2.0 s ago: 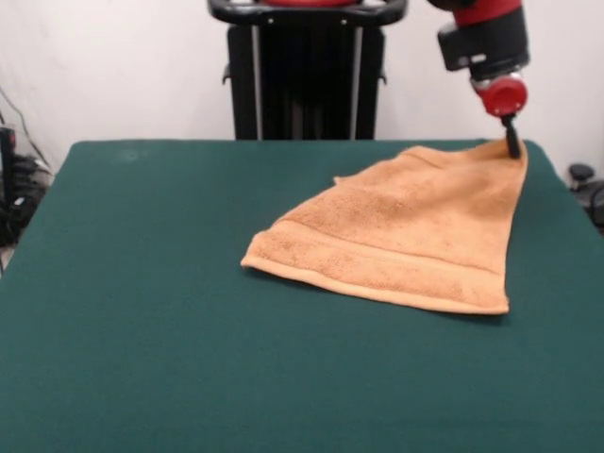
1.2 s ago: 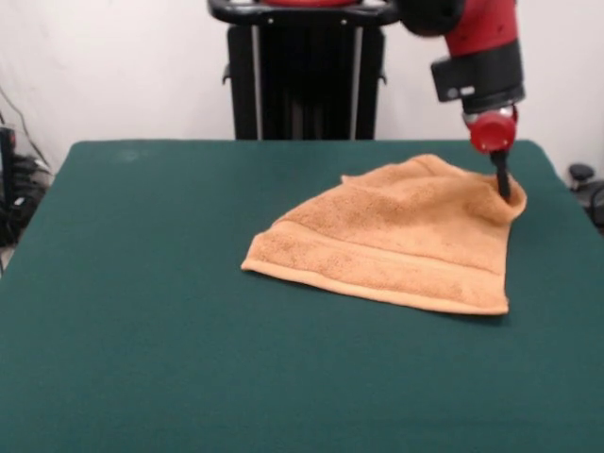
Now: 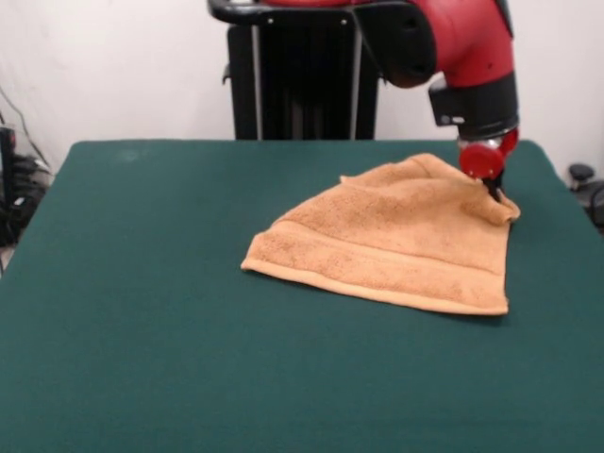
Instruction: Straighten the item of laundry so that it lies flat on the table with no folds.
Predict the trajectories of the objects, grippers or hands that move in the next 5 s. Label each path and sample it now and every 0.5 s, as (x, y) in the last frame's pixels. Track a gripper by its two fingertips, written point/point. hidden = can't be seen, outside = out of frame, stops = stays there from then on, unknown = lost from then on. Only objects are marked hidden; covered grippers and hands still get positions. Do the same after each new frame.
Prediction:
orange towel: (406, 237) (407, 235) (408, 233) (409, 231) (411, 226) stops
gripper: (501, 208)/(501, 208) (502, 183)/(502, 183) (506, 168)/(506, 168) (508, 164)/(508, 164) (485, 157)/(485, 157) (485, 158)/(485, 158) (485, 158)/(485, 158) (491, 145)/(482, 161) stops

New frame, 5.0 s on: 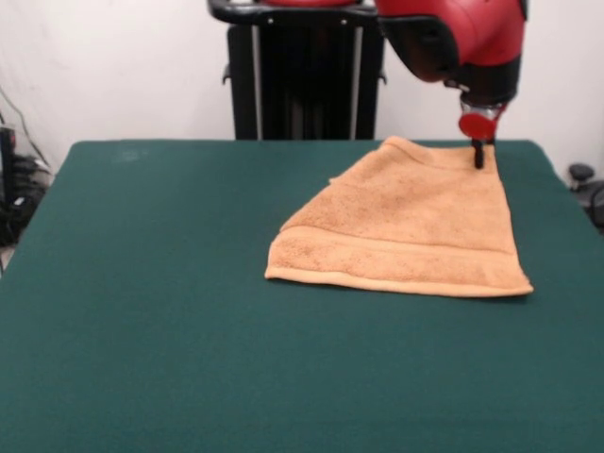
gripper: (491, 145)/(482, 162) (491, 145)/(482, 162) (491, 145)/(481, 162) (495, 143)/(482, 160) (507, 133)/(492, 151) (512, 125)/(497, 142) (514, 122)/(498, 138) (513, 120)/(498, 135) (515, 119)/(499, 133) (518, 116)/(503, 130) (519, 113)/(505, 124)

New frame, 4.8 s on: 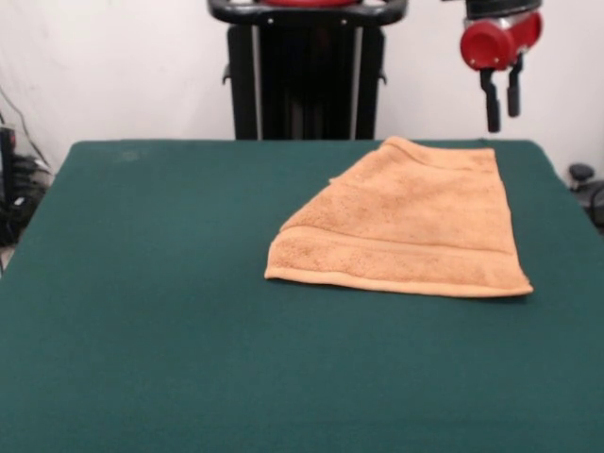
gripper: (519, 114)/(503, 126) (521, 113)/(509, 122) (498, 128)/(485, 134) (463, 148)/(447, 155) (433, 166)/(413, 174) (407, 171)/(392, 176) (425, 171)/(425, 171) (442, 169)/(442, 169) (454, 171)/(454, 171) (460, 189)/(460, 189) (443, 204)/(443, 204)

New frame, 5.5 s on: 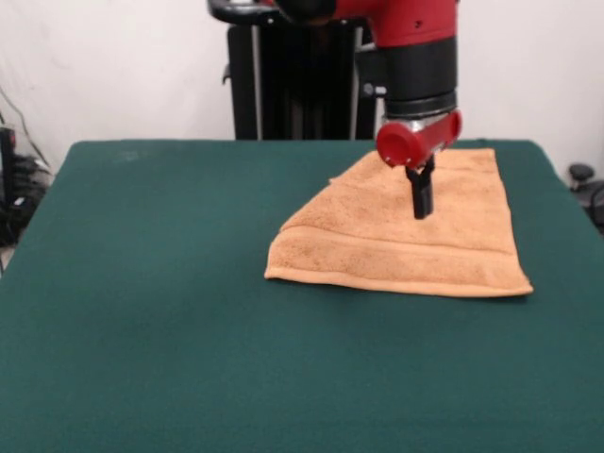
gripper: (429, 212)/(429, 212) (403, 225)/(403, 225) (409, 239)/(409, 239) (414, 243)/(414, 243) (422, 244)/(422, 244) (433, 228)/(433, 228) (465, 223)/(465, 223) (483, 228)/(483, 228) (470, 239)/(470, 239) (453, 240)/(453, 240) (434, 242)/(434, 242)

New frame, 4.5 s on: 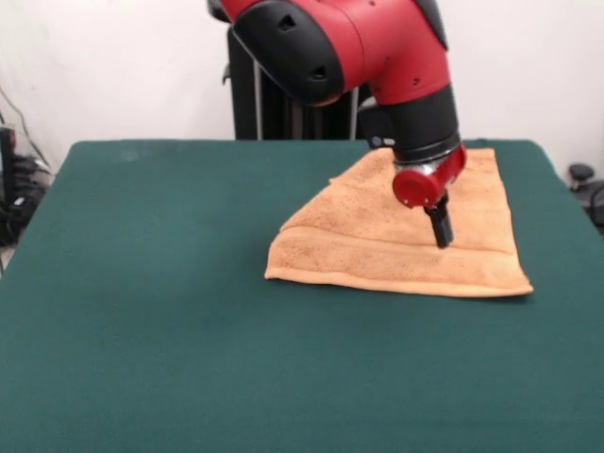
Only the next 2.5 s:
gripper: (450, 240)/(450, 240) (433, 244)/(433, 244) (429, 256)/(429, 256) (430, 256)/(430, 256) (443, 264)/(443, 264) (457, 273)/(457, 273)

